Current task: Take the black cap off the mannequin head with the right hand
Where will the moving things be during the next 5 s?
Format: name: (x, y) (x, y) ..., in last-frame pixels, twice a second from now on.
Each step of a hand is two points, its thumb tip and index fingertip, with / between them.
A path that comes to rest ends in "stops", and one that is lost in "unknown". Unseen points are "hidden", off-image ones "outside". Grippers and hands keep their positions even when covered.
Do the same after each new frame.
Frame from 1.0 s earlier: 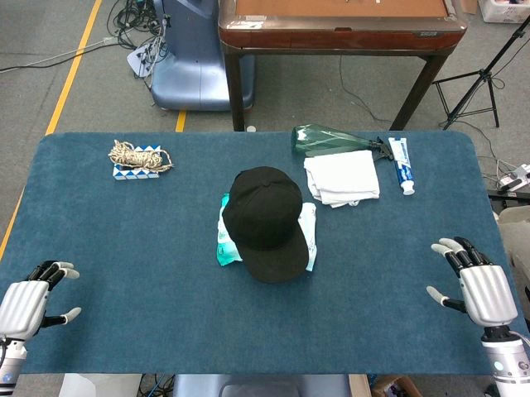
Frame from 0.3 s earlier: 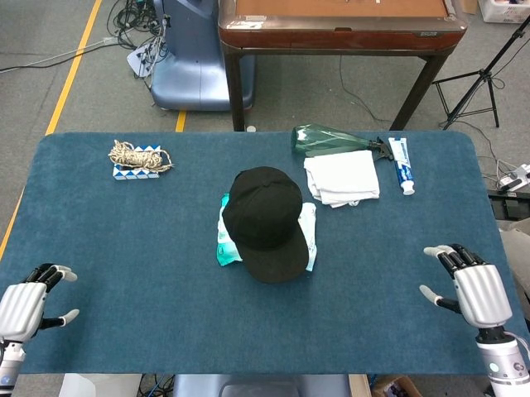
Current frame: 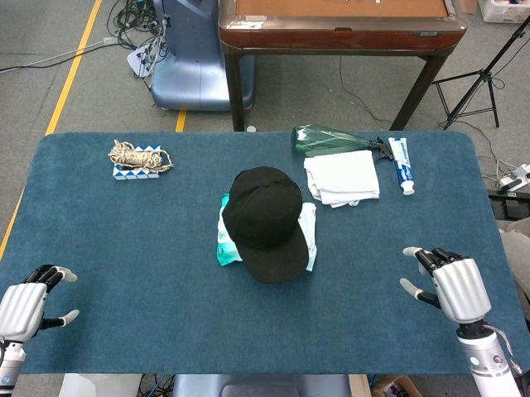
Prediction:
black cap: (265, 223) (265, 223) (265, 223) (265, 223) (264, 222) (265, 221) (265, 221) (263, 219) (264, 214) (268, 198) (291, 174)
left robot hand: (78, 312)/(76, 280) (74, 313)/(71, 281) (72, 313)/(69, 282) (69, 313)/(65, 282) stops
right robot hand: (402, 280)/(404, 252) (347, 280)/(345, 257) (308, 283)/(304, 264) (291, 280)/(287, 262) (286, 276)/(280, 257) (284, 273)/(280, 254) (283, 271)/(280, 254) (282, 268)/(281, 255) (284, 258)/(284, 249) (294, 241)/(291, 231) (312, 222)/(310, 208)

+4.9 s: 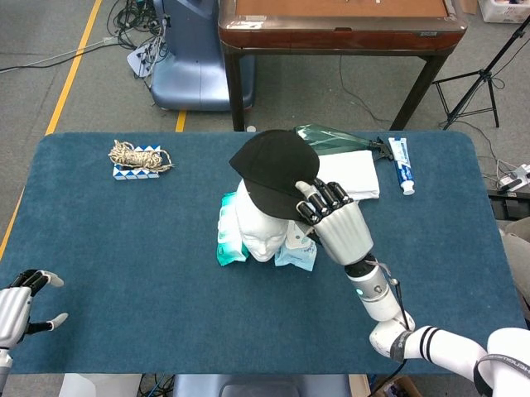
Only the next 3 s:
black cap: (277, 173) (349, 180) (375, 216) (375, 242) (369, 256) stops
right robot hand: (301, 221)/(298, 207) (355, 226)/(356, 214) (374, 256)/(375, 243) (373, 291)/(369, 262) (367, 311)/(350, 270) (365, 313)/(349, 270) (407, 292)/(407, 248)

